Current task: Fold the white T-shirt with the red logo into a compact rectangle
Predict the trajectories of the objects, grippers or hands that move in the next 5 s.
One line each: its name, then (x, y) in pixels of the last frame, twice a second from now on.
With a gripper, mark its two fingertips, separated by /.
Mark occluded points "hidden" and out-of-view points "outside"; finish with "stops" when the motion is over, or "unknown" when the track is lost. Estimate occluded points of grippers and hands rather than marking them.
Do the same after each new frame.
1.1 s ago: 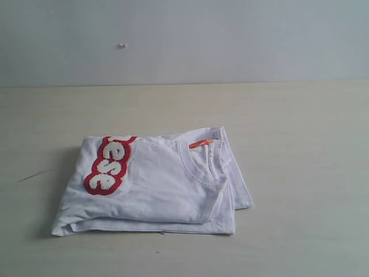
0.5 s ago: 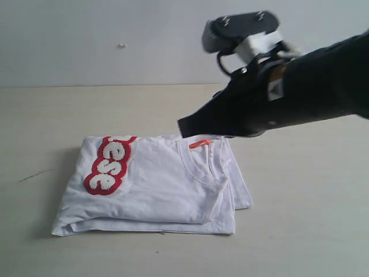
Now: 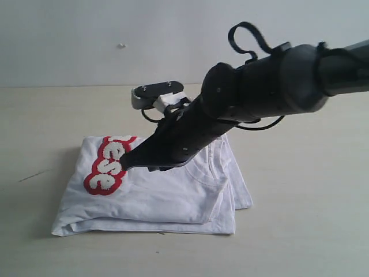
white T-shirt with red logo: (154, 184) (171, 178) (188, 172) (200, 167) (203, 166) stops
robot's right gripper: (148, 166)/(148, 166) (153, 171)/(153, 171) (186, 162)/(186, 162) (209, 153)/(209, 153) (241, 75)/(241, 75) outside outside outside outside outside outside

